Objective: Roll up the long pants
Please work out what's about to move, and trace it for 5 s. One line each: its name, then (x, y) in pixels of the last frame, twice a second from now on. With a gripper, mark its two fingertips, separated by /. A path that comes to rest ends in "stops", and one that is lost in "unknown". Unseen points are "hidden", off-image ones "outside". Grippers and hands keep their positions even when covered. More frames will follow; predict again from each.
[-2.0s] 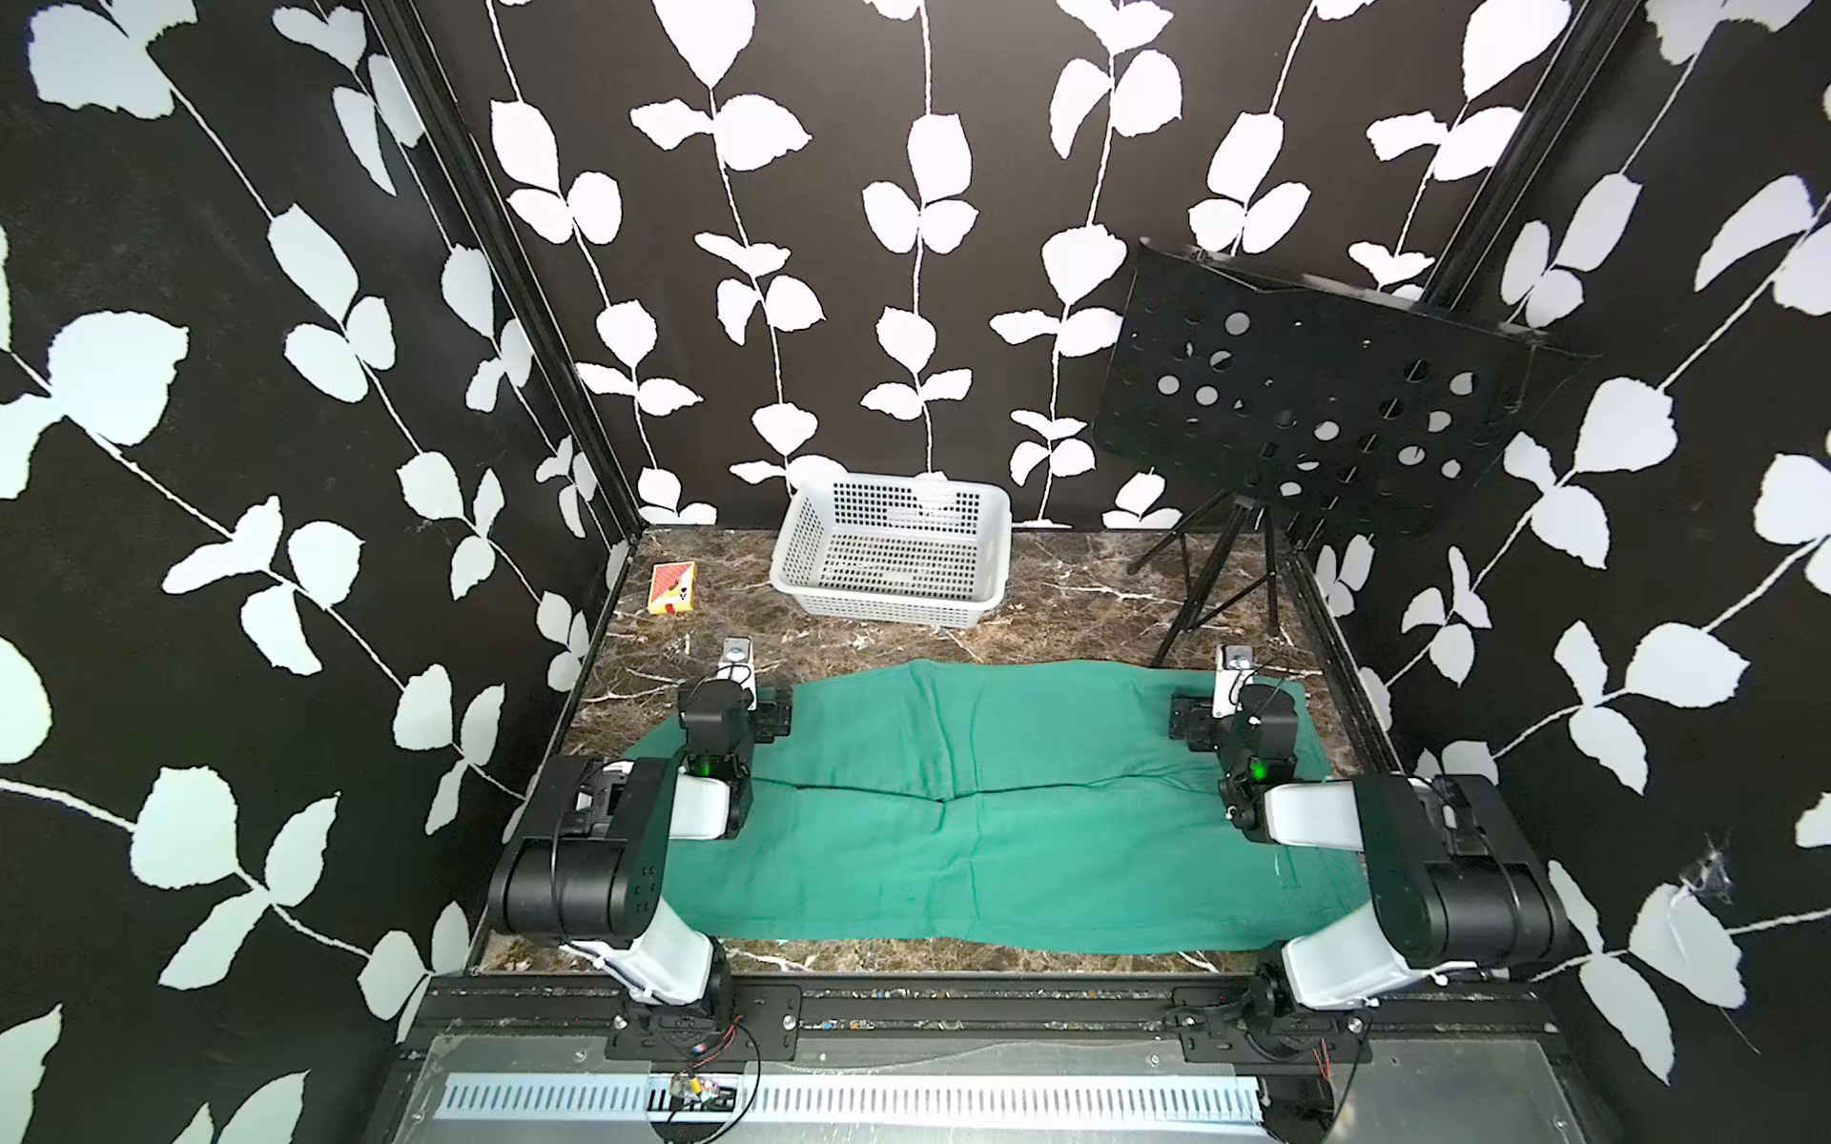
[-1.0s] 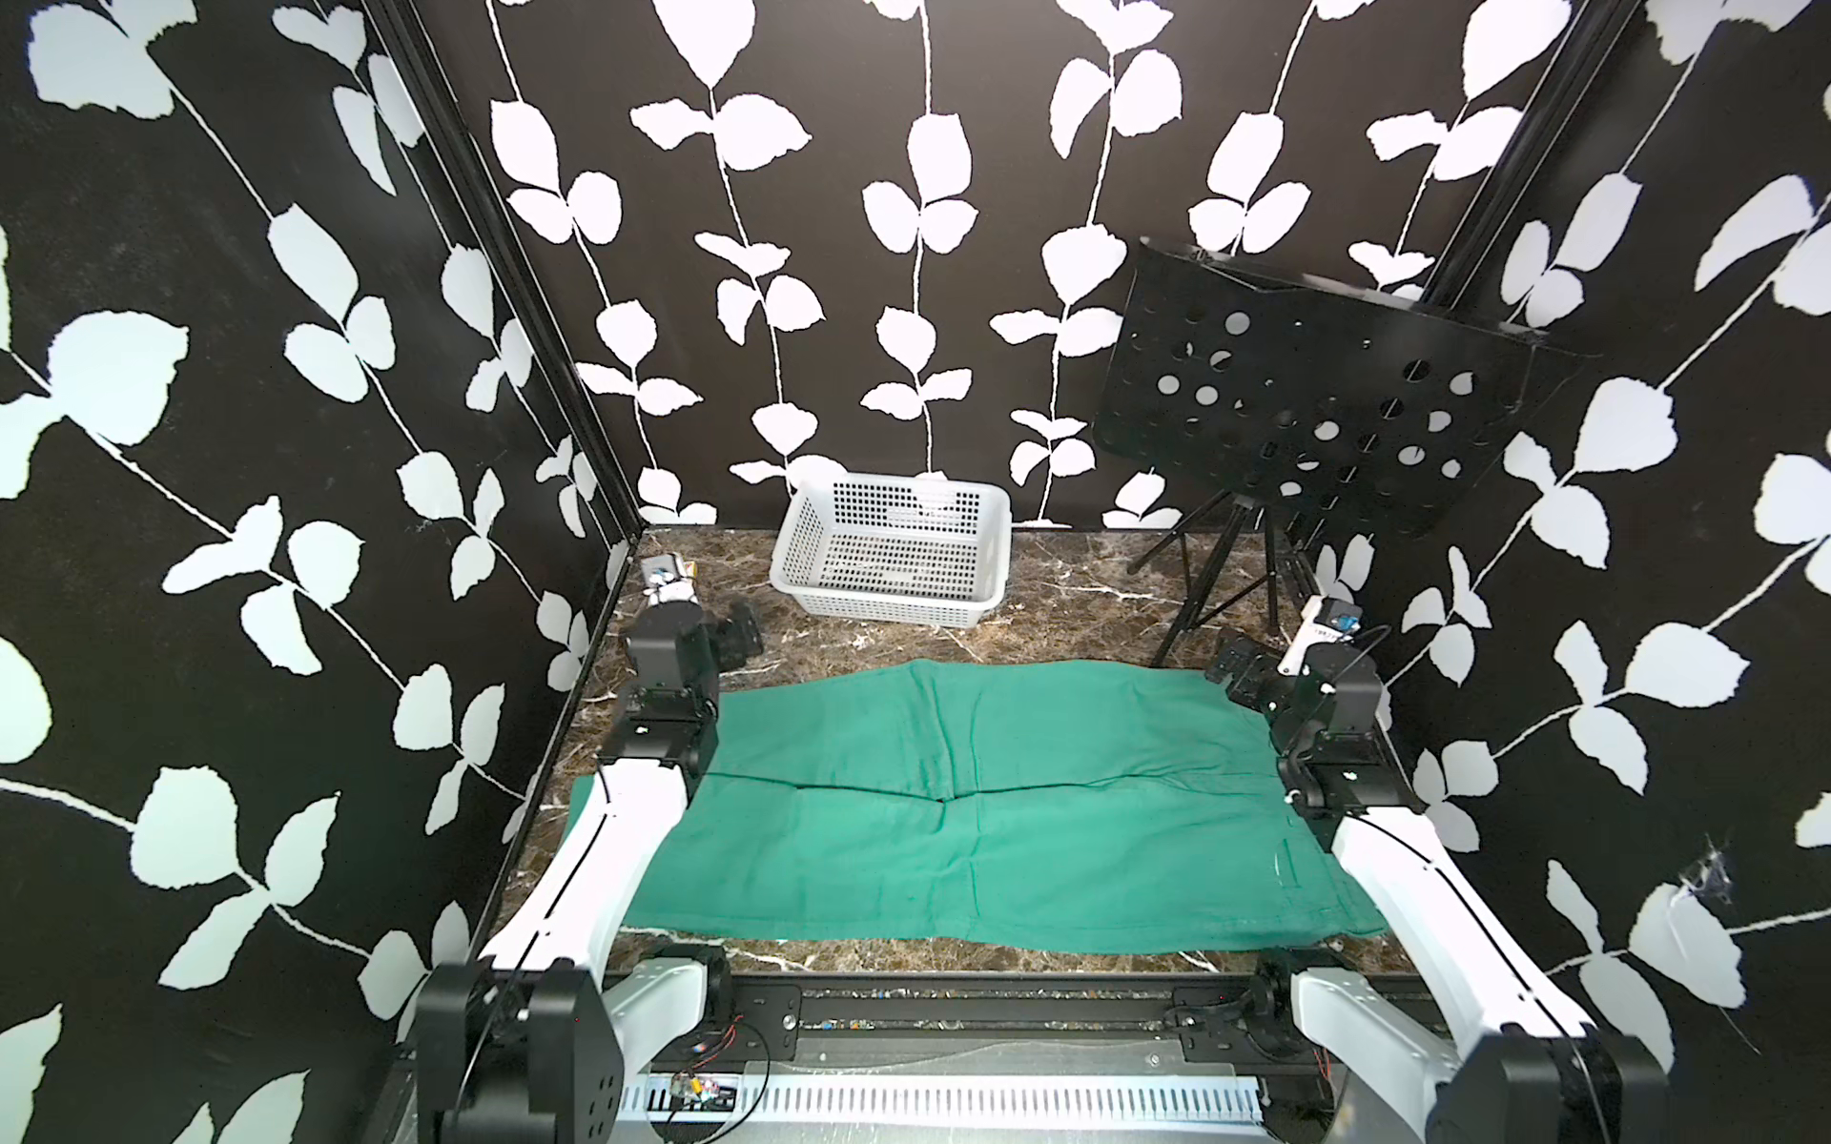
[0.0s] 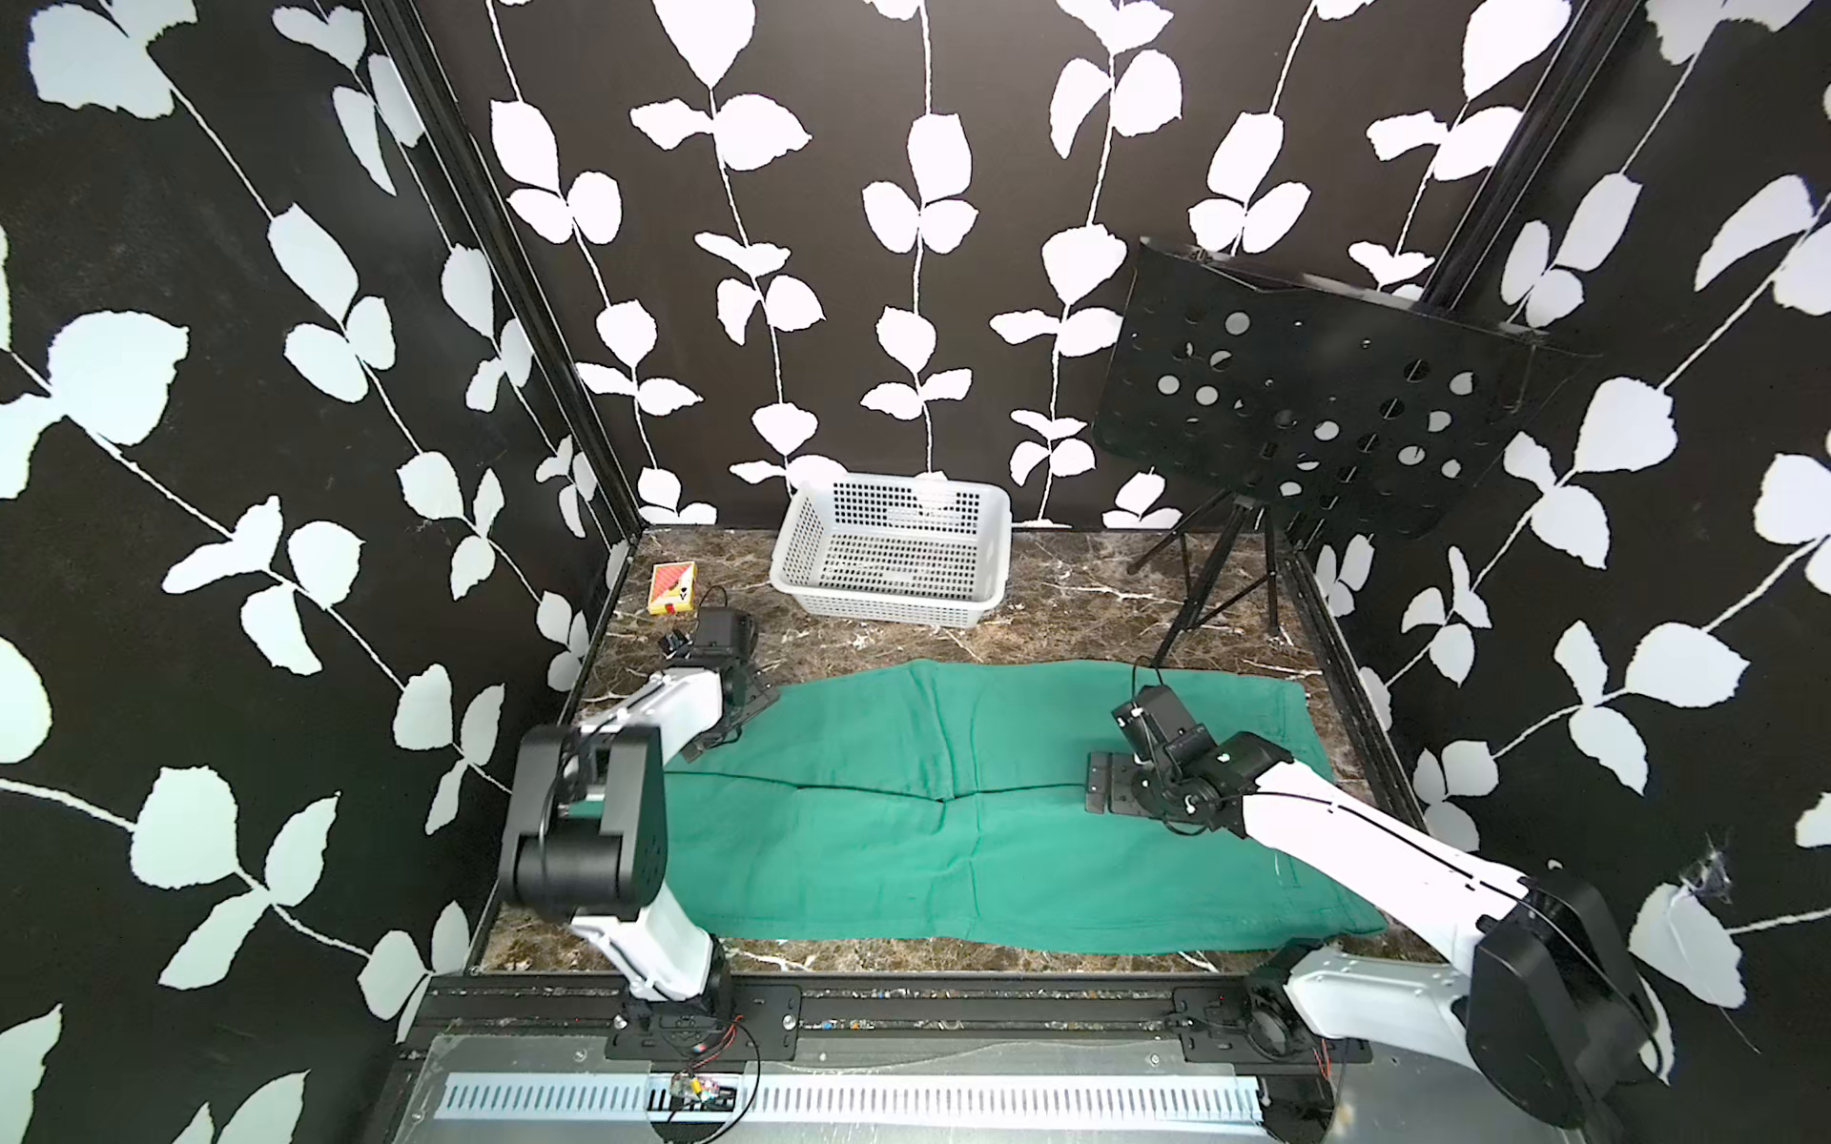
robot's left gripper: (695, 735)/(749, 693) (678, 721)/(724, 675) (677, 666)/(724, 625) (615, 750)/(660, 687) (641, 821)/(671, 755) (642, 876)/(645, 801) (606, 869)/(627, 806) (613, 679)/(643, 650) (592, 685)/(632, 649) (630, 693)/(632, 691) (692, 619)/(693, 619)
robot's right gripper: (1090, 785)/(1161, 793) (1140, 804)/(1210, 833) (1143, 805)/(1216, 826) (1057, 819)/(1128, 807) (1094, 813)/(1168, 811) (1137, 802)/(1212, 817) (1142, 802)/(1217, 814) (1128, 789)/(1201, 797) (1123, 790)/(1195, 796) (1121, 775)/(1194, 783) (1121, 771)/(1195, 778)

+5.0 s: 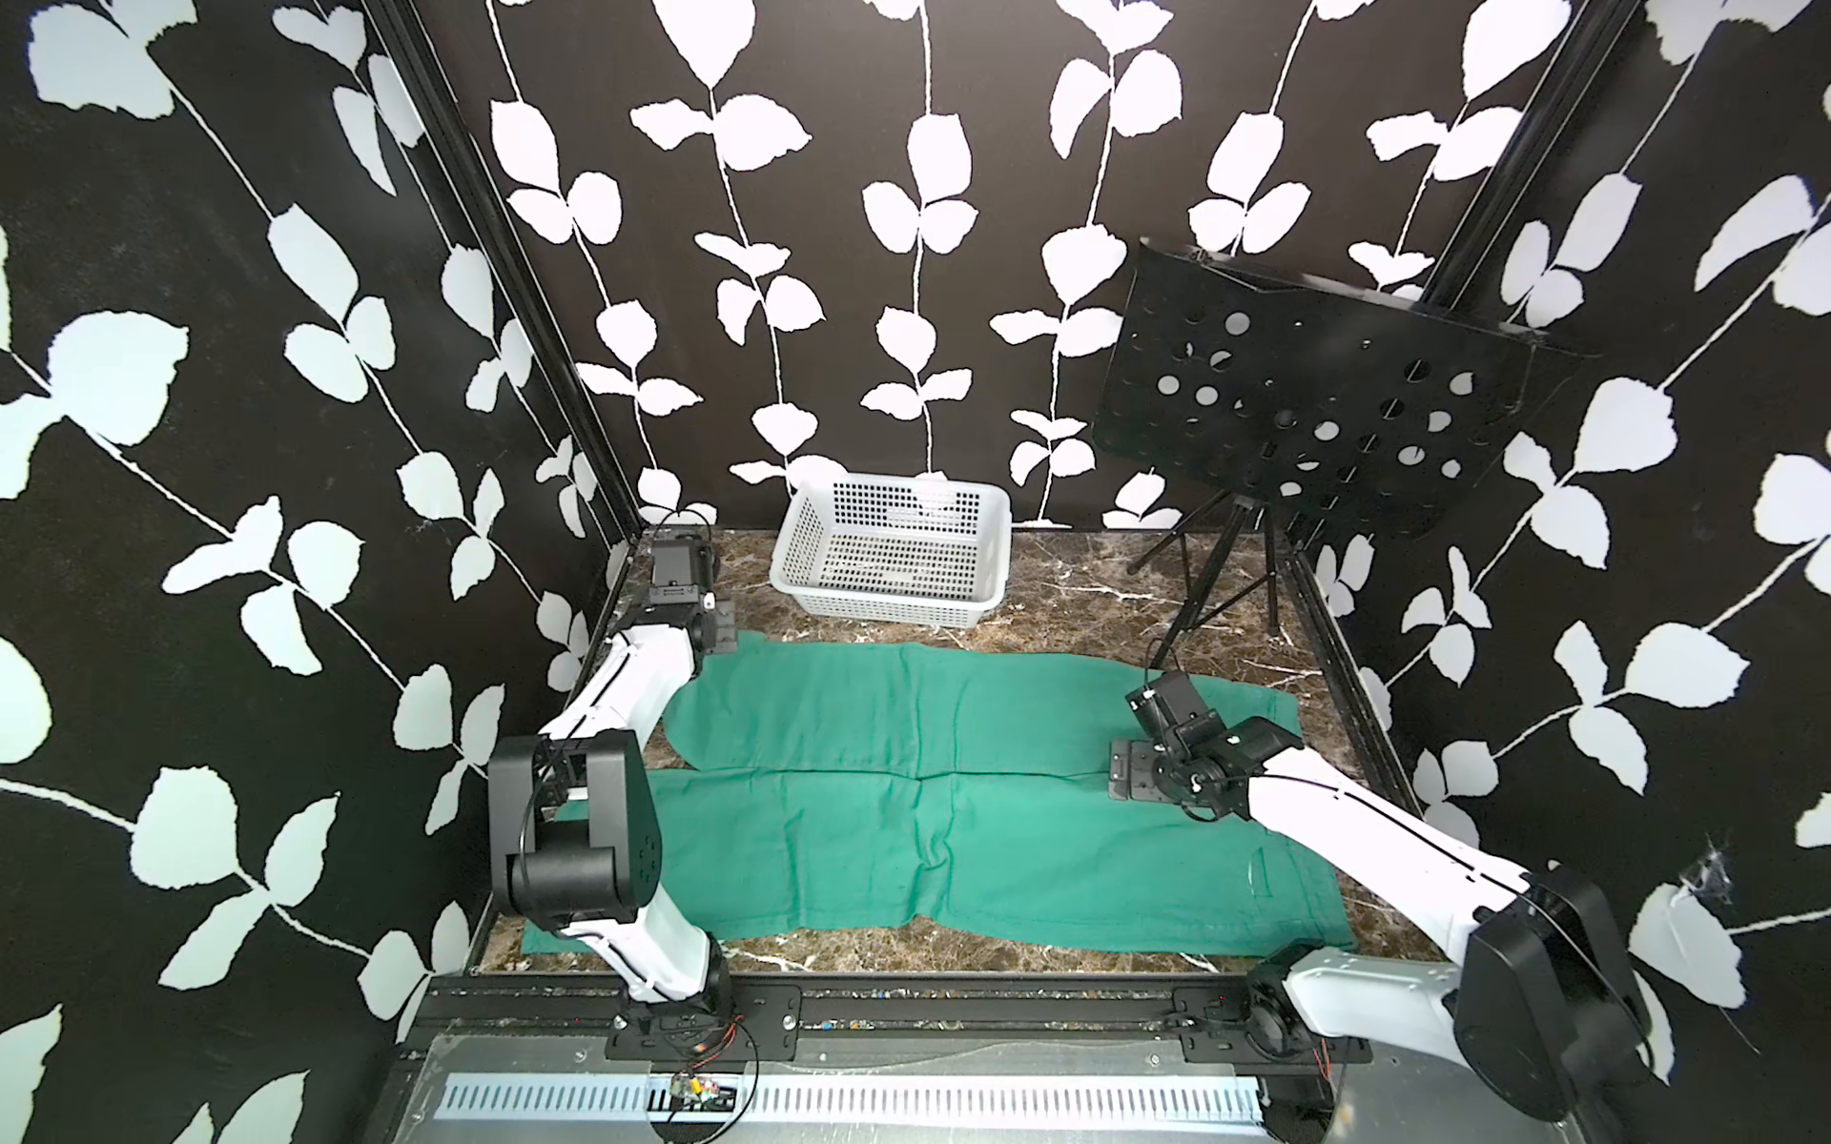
robot's left gripper: (695, 623)/(695, 623) (560, 668)/(621, 662) (603, 659)/(666, 622) (672, 741)/(714, 695) (643, 739)/(678, 688) (626, 727)/(669, 677) (711, 732)/(758, 685) (698, 860)/(741, 803) (680, 871)/(717, 811) (616, 875)/(634, 815) (626, 932)/(631, 882)
robot's right gripper: (1121, 771)/(1195, 778) (1123, 766)/(1197, 774) (1122, 772)/(1194, 780) (1121, 724)/(1188, 751) (1179, 692)/(1229, 738) (1225, 691)/(1266, 743) (1187, 699)/(1243, 743) (1186, 804)/(1243, 858) (1226, 813)/(1281, 874) (1196, 791)/(1257, 839) (1188, 790)/(1249, 837)

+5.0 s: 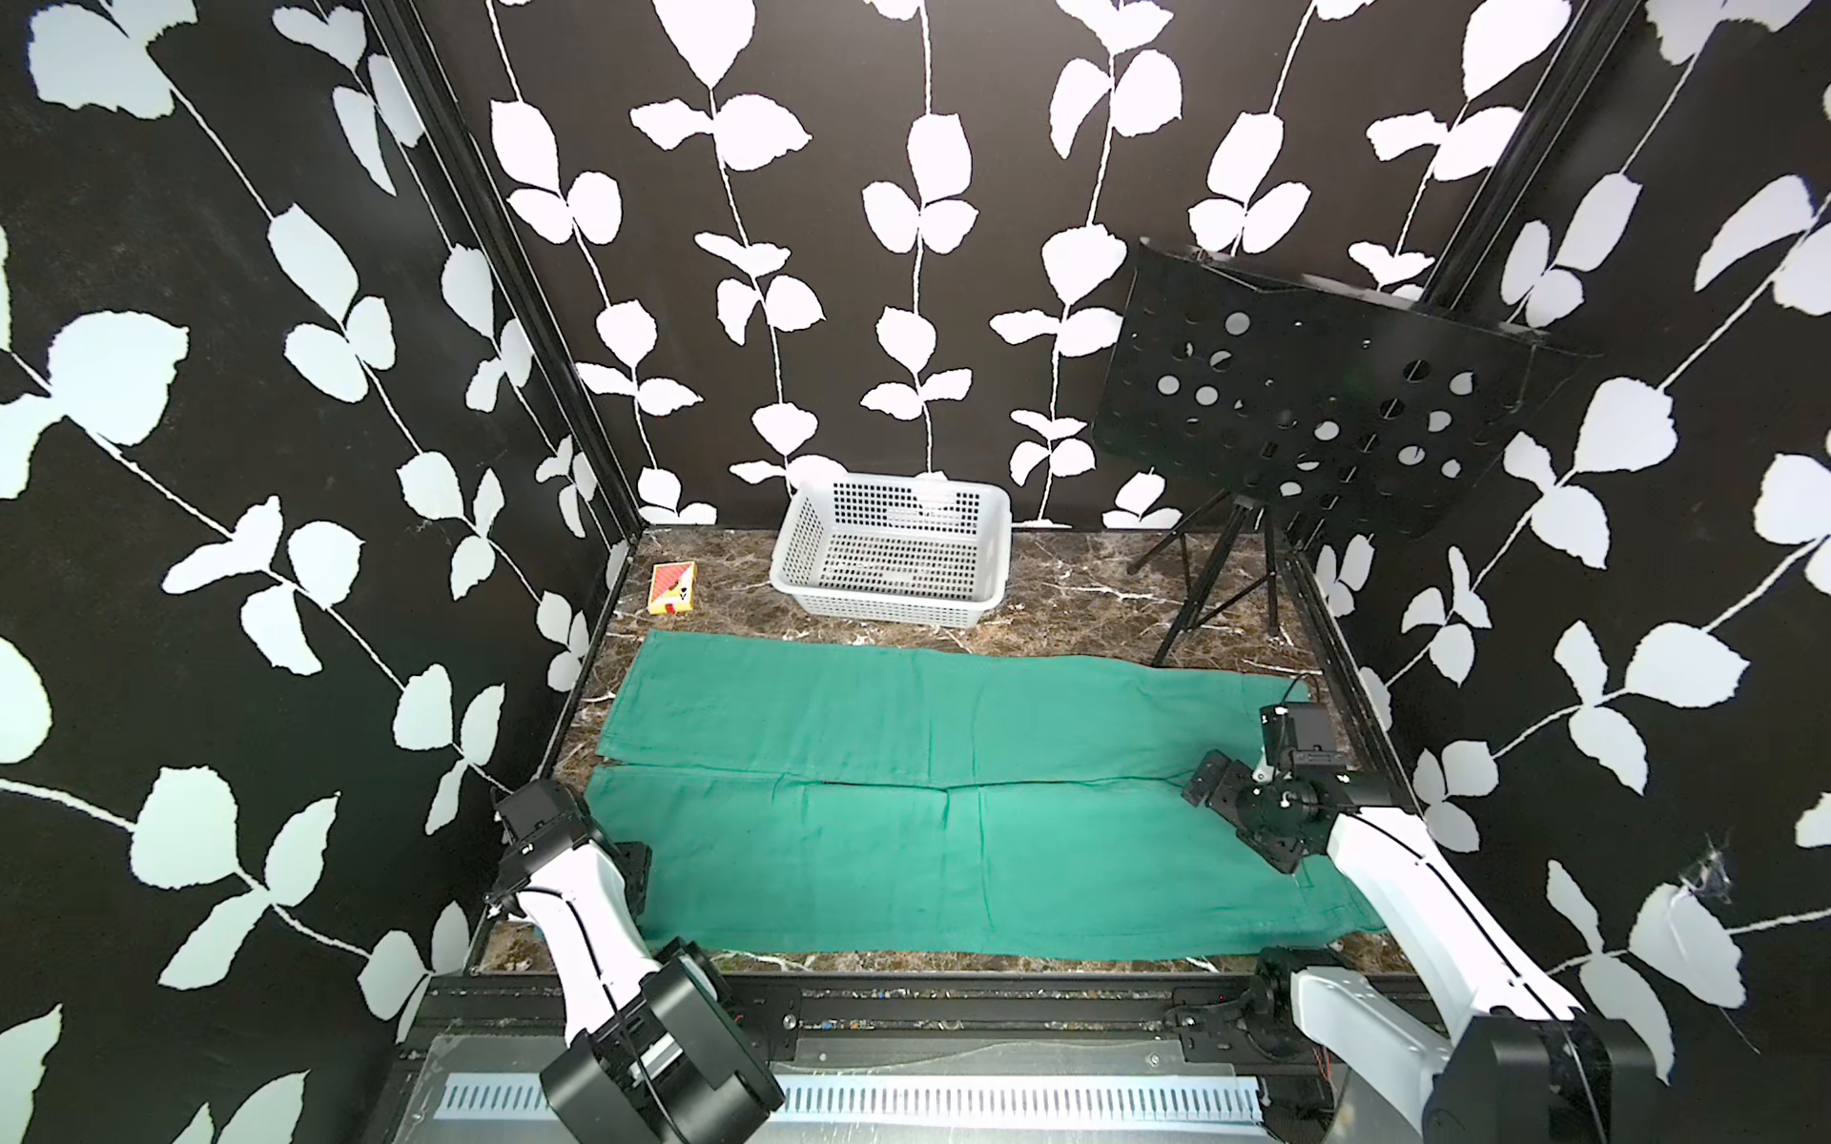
green long pants: (964, 804) (964, 804) (964, 804) (964, 804) (964, 804) (965, 802) (967, 798) (970, 798) (978, 784) (989, 773) (999, 763)
robot's left gripper: (625, 931)/(631, 882) (640, 943)/(642, 910) (640, 915)/(640, 915) (635, 908)/(635, 908) (634, 910)/(634, 910) (633, 916)/(633, 916) (600, 923)/(600, 922) (579, 899)/(579, 899) (615, 786)/(615, 786) (659, 680)/(659, 680) (687, 651)/(687, 651)
robot's right gripper: (1188, 791)/(1249, 837) (1190, 793)/(1252, 841) (1226, 783)/(1294, 834) (1289, 865)/(1336, 939) (1274, 884)/(1300, 954) (1279, 908)/(1286, 933) (1310, 909)/(1311, 911) (1347, 917)/(1347, 920) (1323, 849)/(1323, 851) (1300, 784)/(1301, 786) (1283, 755)/(1284, 757)

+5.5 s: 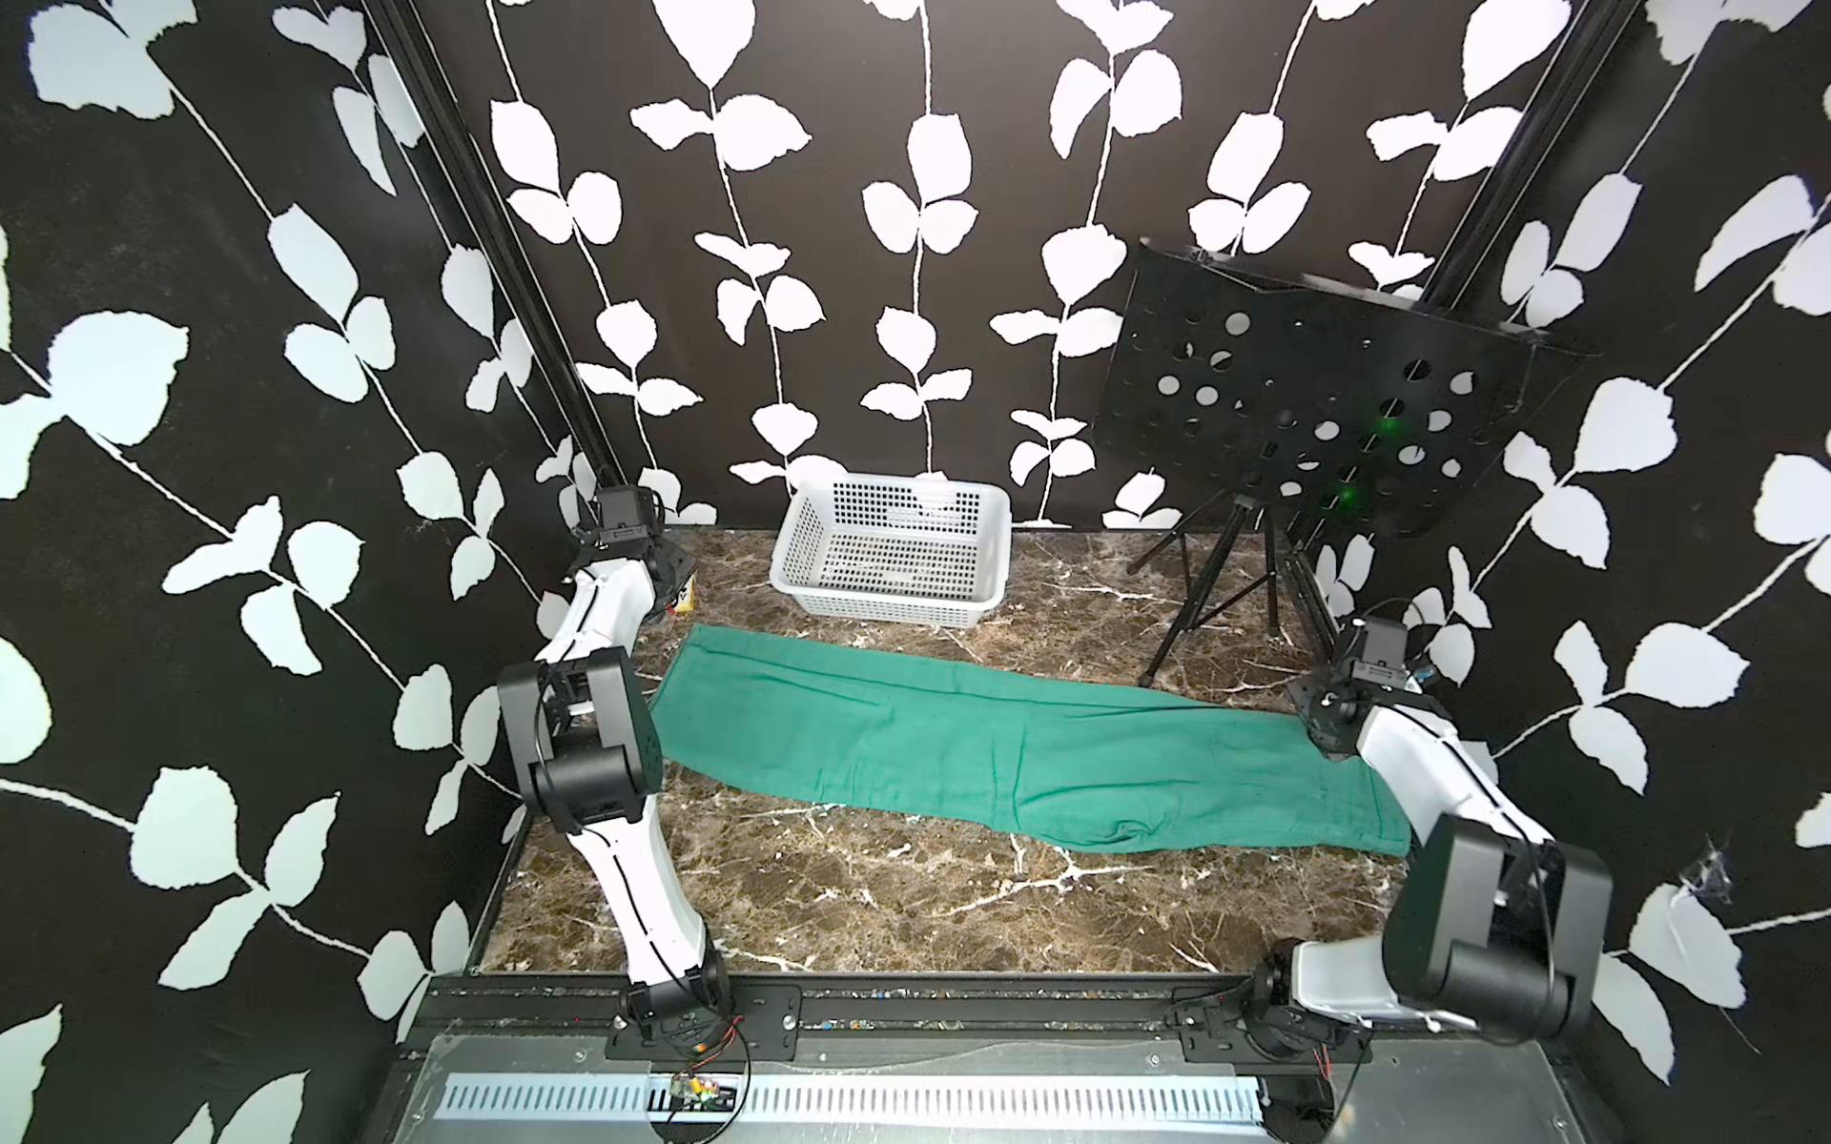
robot's left gripper: (657, 596)/(679, 563) (696, 669)/(712, 643) (732, 708)/(746, 681) (718, 704)/(735, 678) (716, 655)/(736, 632) (728, 648)/(748, 629) (706, 664)/(721, 646) (713, 656)/(720, 647) (714, 640)/(714, 640) (709, 613)/(709, 612) (708, 637)/(722, 618)
robot's right gripper: (1307, 695)/(1327, 728) (1119, 681)/(1133, 685) (1037, 742)/(1037, 742) (1044, 649)/(1044, 649) (1060, 656)/(1062, 656) (1103, 703)/(1112, 704) (1106, 708)/(1116, 709) (1107, 714)/(1118, 716) (1102, 715)/(1113, 717) stops

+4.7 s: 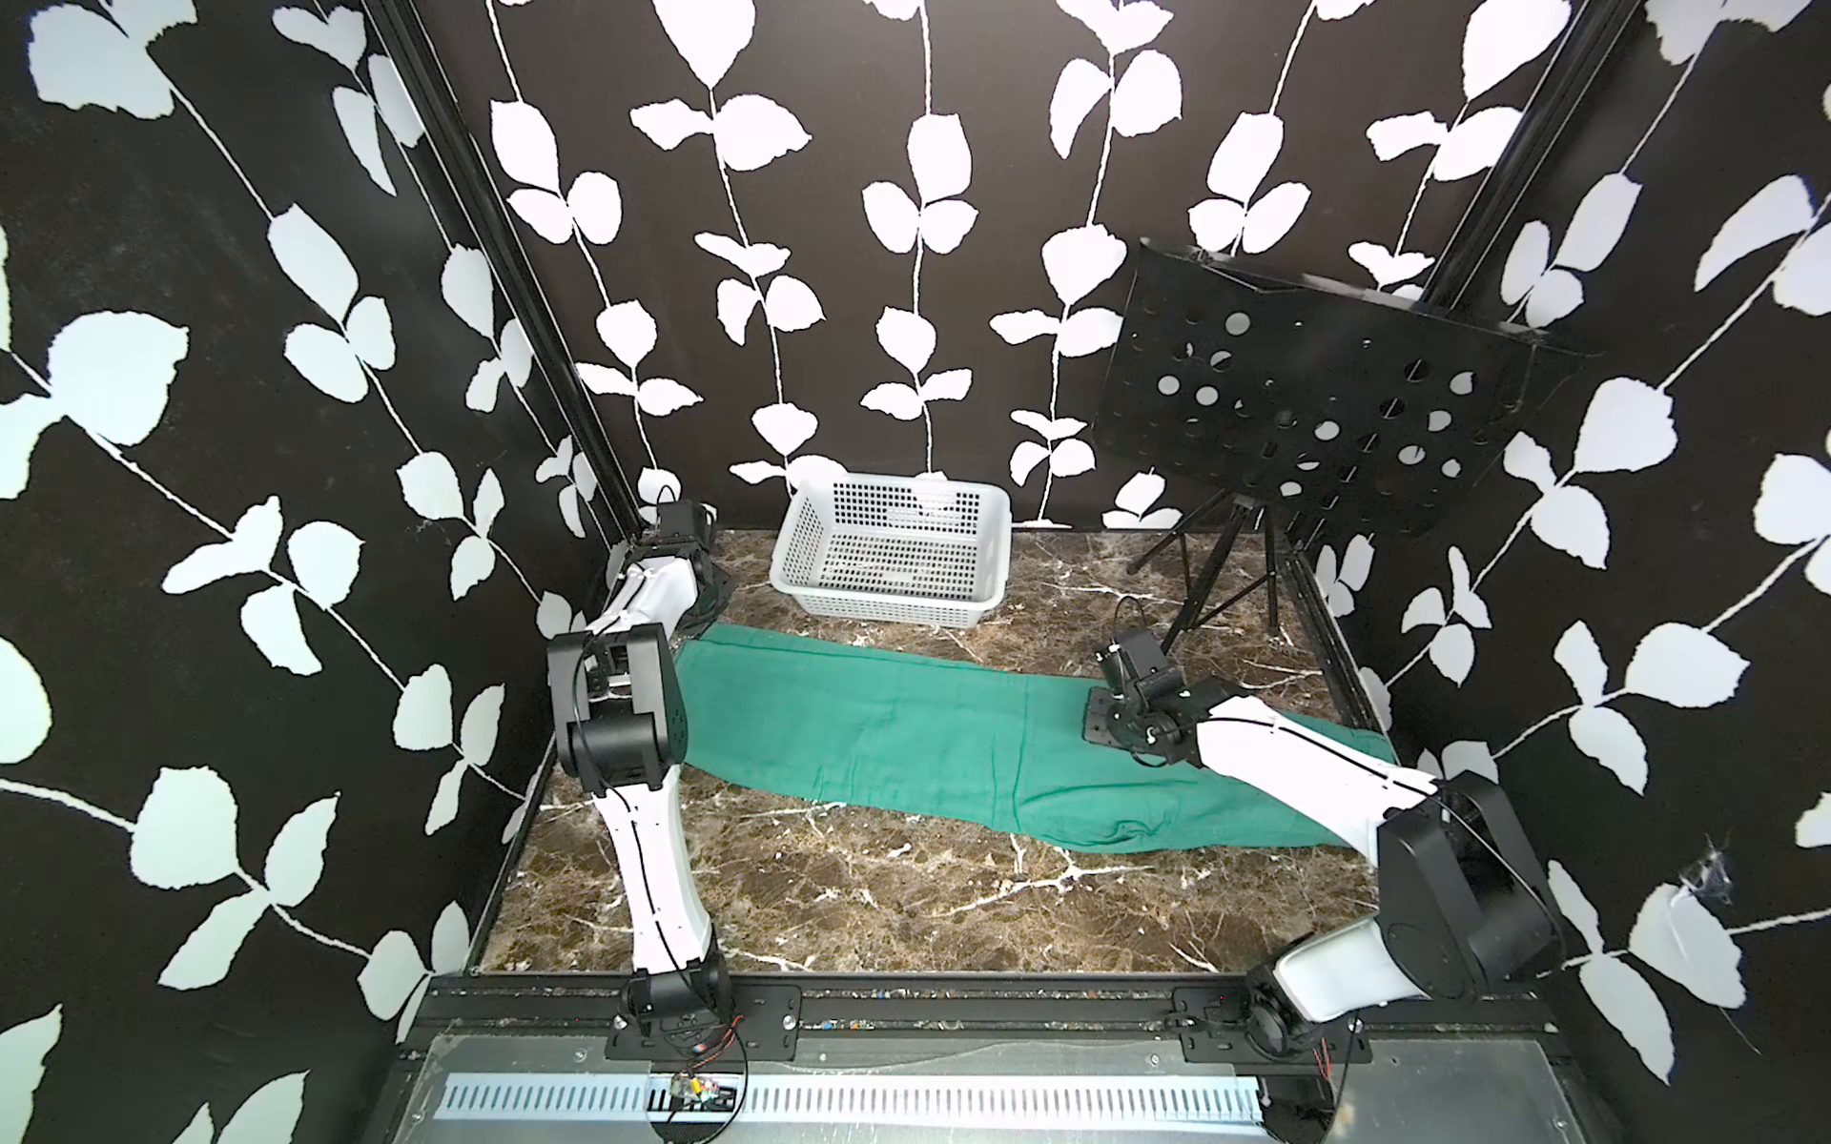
green long pants: (1010, 749) (1010, 748) (1010, 746) (1010, 746) (1010, 746) (1010, 746) (1010, 746) (1010, 746) (979, 774) (957, 791) (956, 782)
robot's left gripper: (709, 606)/(709, 606) (713, 641)/(727, 621) (727, 643)/(727, 642) (719, 636)/(720, 635) (718, 610)/(719, 610) (720, 614)/(727, 603) (737, 629)/(748, 611) (737, 655)/(750, 637) (712, 703)/(715, 699) (665, 758)/(665, 758) (661, 707)/(662, 706)

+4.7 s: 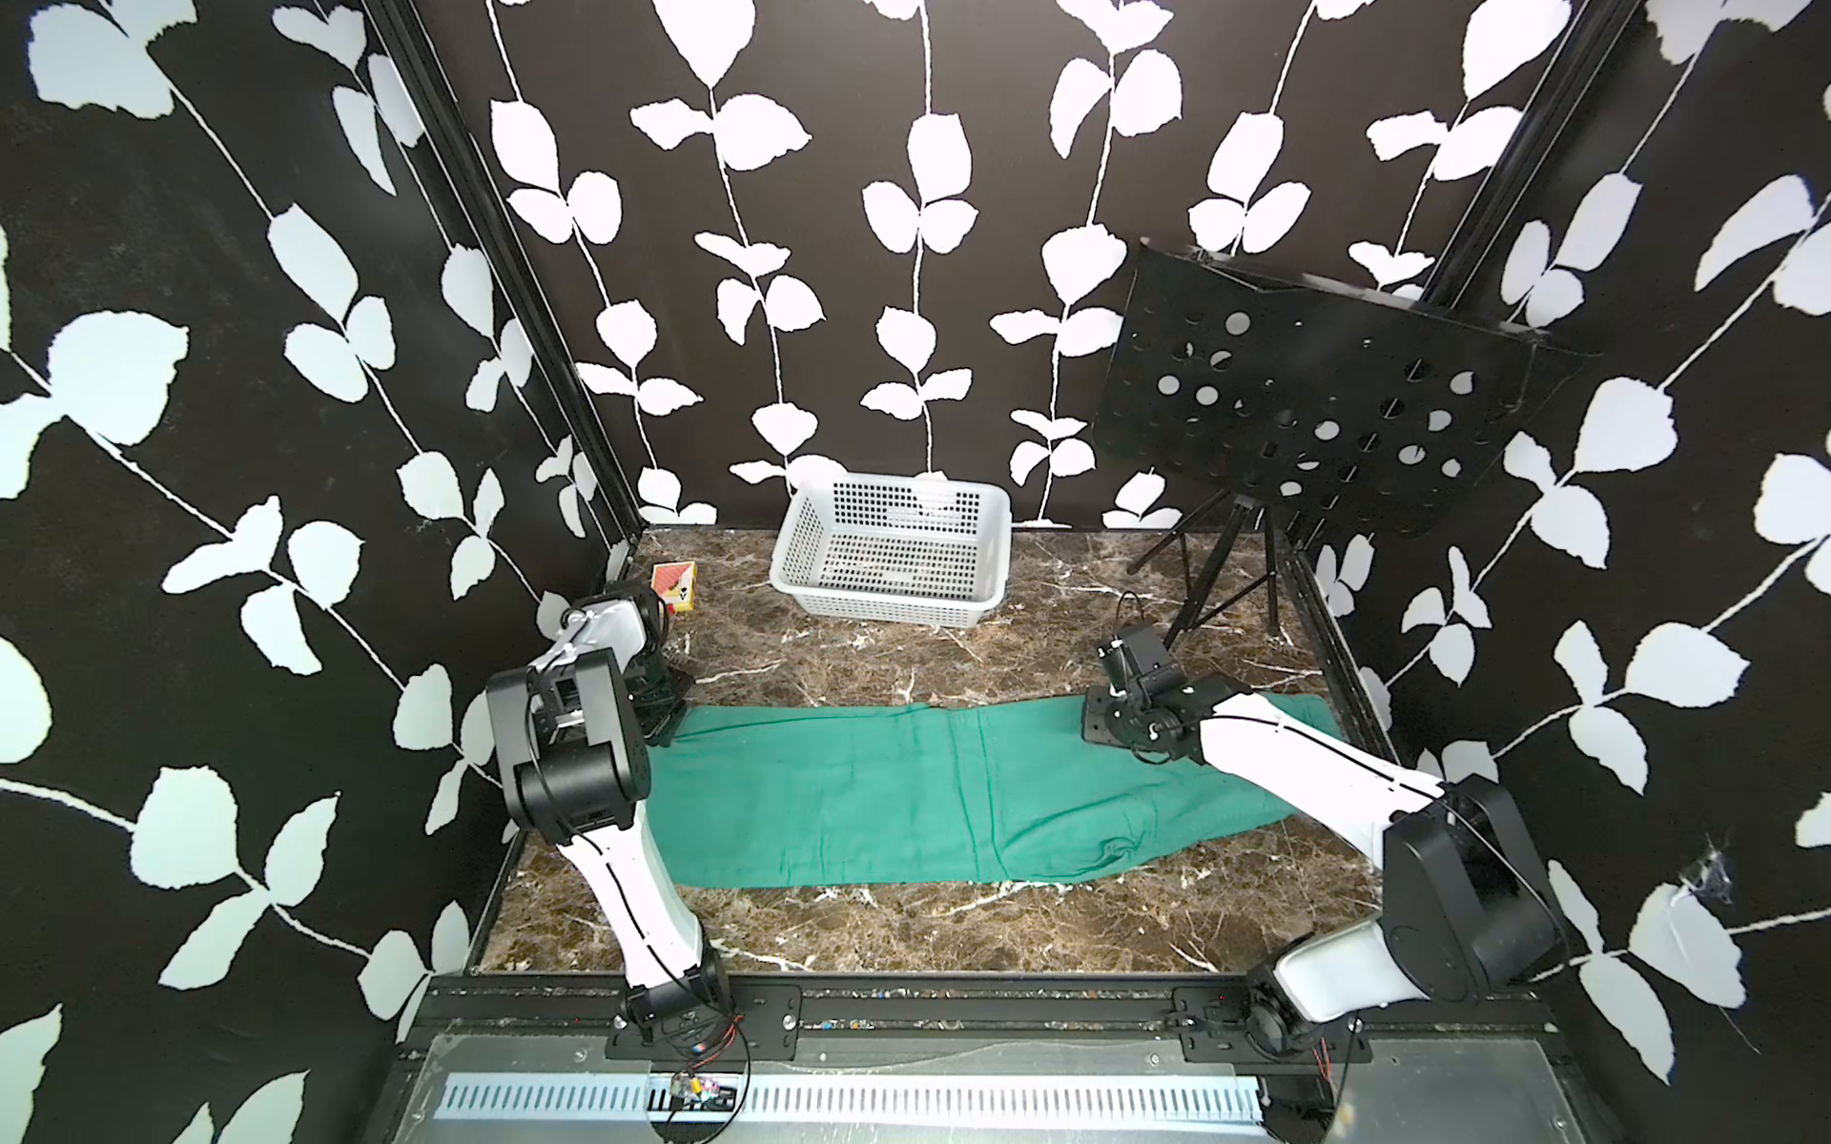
green long pants: (956, 789) (956, 778) (958, 764) (973, 746) (969, 757) (965, 767) (963, 776) (962, 784) (964, 789) stops
robot's left gripper: (668, 738)/(668, 738) (661, 698)/(662, 698) (661, 675)/(661, 674) (667, 664)/(685, 638) (707, 681)/(731, 649) (689, 739)/(706, 714) (672, 776)/(689, 750) (671, 777)/(688, 752) (674, 785)/(690, 759) (685, 789)/(702, 762) (636, 761)/(661, 722)
robot's right gripper: (1088, 718)/(1114, 722) (1089, 718)/(1114, 722) (1088, 718)/(1113, 722) (1087, 725)/(1114, 728) (1058, 803)/(1091, 799) (1086, 843)/(1087, 843) (1077, 861)/(1114, 860) (1074, 897)/(1103, 897) (1182, 760)/(1210, 776) (1247, 789)/(1281, 819) (1158, 733)/(1205, 752)

